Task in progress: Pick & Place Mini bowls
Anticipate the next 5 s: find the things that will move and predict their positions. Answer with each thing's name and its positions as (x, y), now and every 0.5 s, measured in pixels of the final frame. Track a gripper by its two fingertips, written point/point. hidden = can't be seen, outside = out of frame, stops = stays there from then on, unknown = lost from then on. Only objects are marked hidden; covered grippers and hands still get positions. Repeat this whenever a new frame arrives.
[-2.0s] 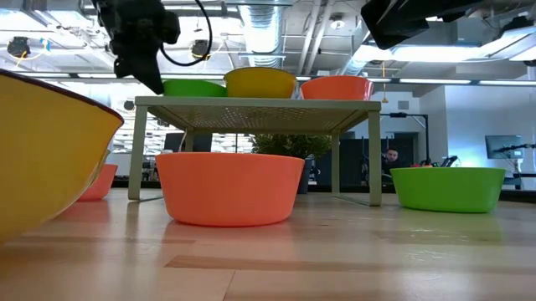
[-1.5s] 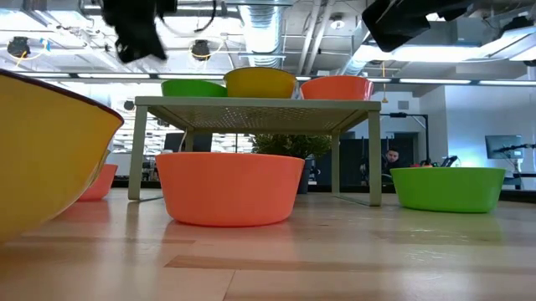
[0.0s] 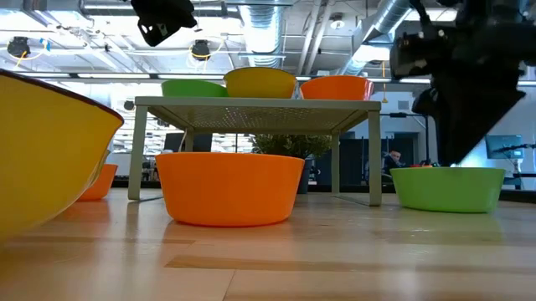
green plastic bowl: (447, 189) (459, 182) (443, 136) (397, 82) (360, 89) (325, 85) (309, 82) (300, 67) (275, 56) (228, 25) (198, 13)
robot's left gripper: (193, 24)/(190, 12) (194, 22)/(191, 11) outside (277, 18)/(266, 3) (295, 37)/(286, 28) (295, 43)/(288, 36) (278, 51)/(277, 49) (282, 53)/(276, 48) (271, 41)/(271, 40) outside (194, 23)/(194, 22)
robot's right gripper: (451, 164)/(442, 166) (470, 191)/(463, 190) (498, 96)/(496, 96) (428, 33)/(428, 34) (387, 54)/(386, 54) (355, 61)/(352, 62) (328, 19)/(327, 19) (321, 9)/(320, 10) outside/(320, 1) outside outside

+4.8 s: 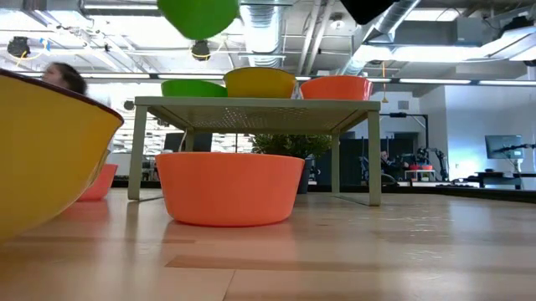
green plastic bowl: (198, 2) (197, 30) (195, 57) (193, 84) stops
robot's left gripper: outside (196, 56)/(196, 56) (195, 67)/(195, 67) (199, 82)/(198, 82) (204, 72)/(203, 71) (207, 14)/(203, 7) outside outside outside outside outside
robot's right gripper: outside outside outside outside outside/(362, 1) (393, 4)/(377, 19) (461, 22)/(444, 33) outside outside outside outside

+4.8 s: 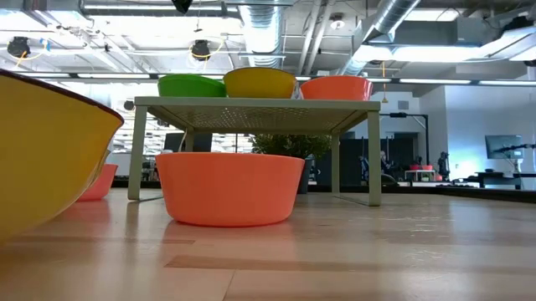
orange plastic bowl: hidden hidden hidden (437, 10) (404, 17) (361, 34) (343, 50) (343, 62) (343, 73) (341, 81) (338, 83)
robot's right gripper: outside outside outside (440, 37)/(440, 37) (364, 32)/(364, 32) (346, 22)/(346, 22) (347, 67)/(347, 67) (340, 77)/(340, 77) (340, 76)/(340, 76) (337, 86)/(337, 86) (333, 85)/(333, 86)

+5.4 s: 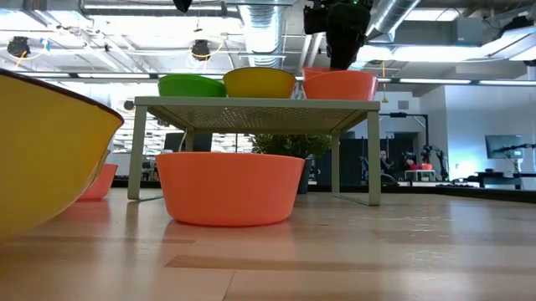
orange plastic bowl: (338, 83) (336, 69) (337, 75) (337, 77) stops
yellow bowl: (40, 184) (40, 184) (40, 184) (40, 184) (40, 184) (40, 184) (40, 184) (40, 184) (40, 184) (53, 176) (106, 86)
robot's left gripper: outside outside outside outside outside outside (22, 108)/outside outside (12, 140)/outside (16, 188)/outside (91, 66)/(90, 65)
robot's right gripper: (330, 84)/(330, 85) (330, 80)/(330, 80) (333, 86)/(333, 88) (332, 75)/(331, 78) (361, 7)/(357, 13) outside/(396, 1) (425, 24)/(413, 35) (410, 27)/(398, 36) (390, 40)/(381, 49) (387, 41)/(378, 49) (413, 20)/(401, 30)

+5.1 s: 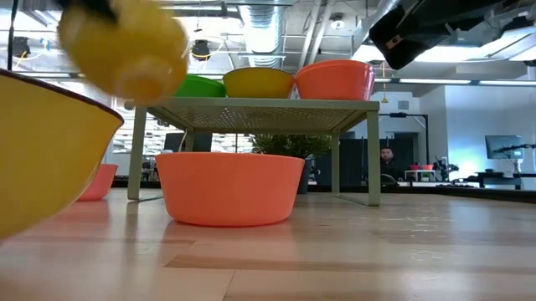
orange plastic bowl: (334, 79) (334, 79) (334, 79) (334, 79) (334, 79) (334, 79) (334, 79) (333, 80) (331, 83) (329, 86) (327, 89)
orange plastic bowl: (334, 84) (334, 84) (334, 84) (334, 84) (334, 84) (334, 84) (334, 84) (333, 85) (331, 88) (329, 90) (327, 93)
yellow bowl: (123, 47) (231, 0) (246, 48) (250, 58) (252, 65) (253, 73) stops
robot's left gripper: (120, 21)/(119, 20) outside (243, 43)/(243, 43) (243, 47)/(243, 47) (247, 61)/(247, 61) (245, 67)/(244, 67) (260, 60)/(257, 60) (249, 7)/(246, 3) outside (216, 13)/(212, 3) outside
robot's right gripper: (418, 17)/(405, 27) (417, 11)/(404, 21) (417, 11)/(404, 21) (427, 5)/(413, 17) (427, 6)/(413, 18) (427, 6)/(413, 18) (427, 6)/(413, 18) (386, 32)/(377, 39) (341, 79)/(340, 80) (329, 92)/(329, 92) (343, 63)/(343, 63)

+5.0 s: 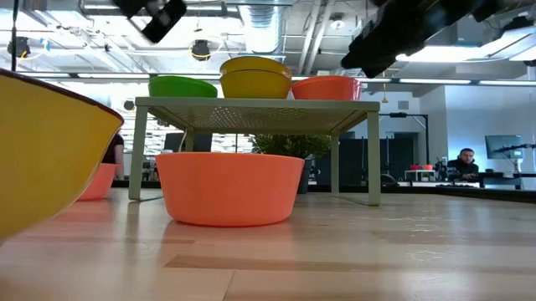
orange plastic bowl: (229, 189) (229, 189) (229, 189) (246, 185) (278, 158) (320, 51) (345, 18) (338, 44) (331, 69) (333, 75) (336, 75)
robot's right gripper: (343, 63)/(343, 63) outside (303, 70)/(281, 78) (290, 188)/(273, 184) (305, 172)/(303, 172) outside (346, 14)/(346, 14) (332, 75)/(332, 75) (330, 72)/(329, 72) (336, 69)/(336, 69) (337, 70)/(335, 70)

